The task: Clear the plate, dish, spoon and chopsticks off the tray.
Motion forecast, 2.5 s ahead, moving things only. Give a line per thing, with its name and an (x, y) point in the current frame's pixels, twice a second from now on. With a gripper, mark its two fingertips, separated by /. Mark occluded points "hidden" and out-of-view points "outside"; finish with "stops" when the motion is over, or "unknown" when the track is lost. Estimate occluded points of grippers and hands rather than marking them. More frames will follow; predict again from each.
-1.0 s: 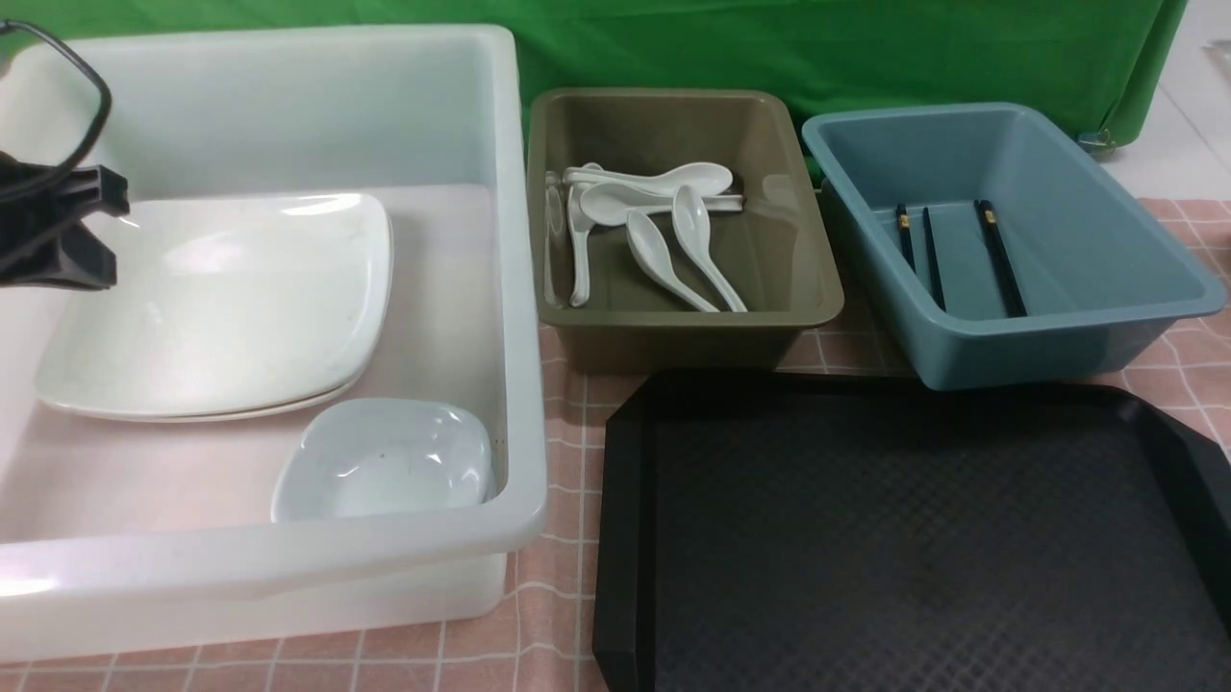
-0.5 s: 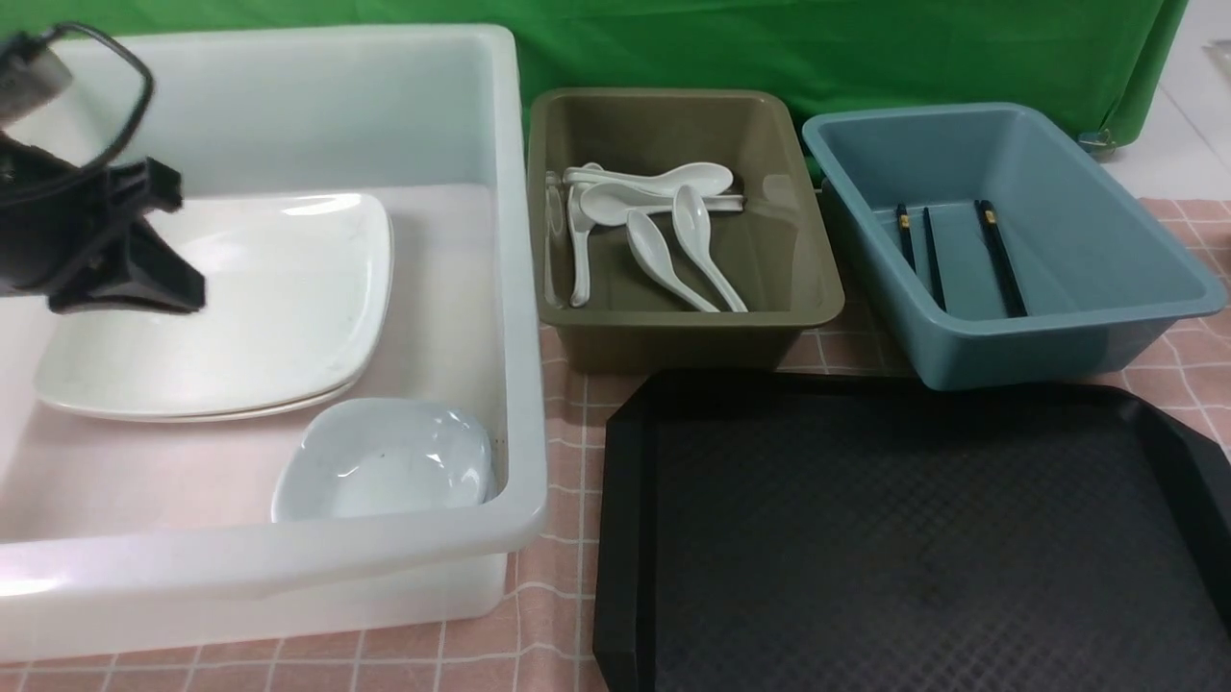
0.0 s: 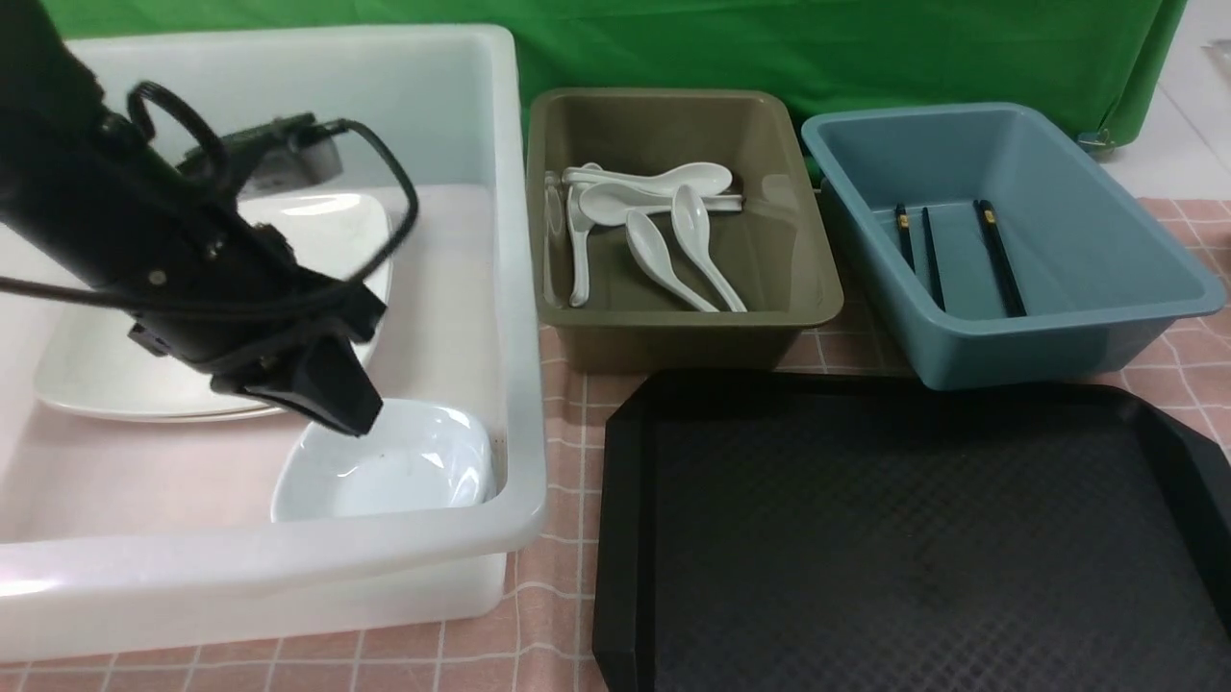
robot's left gripper: (364, 411)/(366, 411) (290, 502)/(291, 502) (96, 465)/(98, 466) (41, 443)/(43, 443) (11, 590)/(13, 590) (23, 609)/(25, 609)

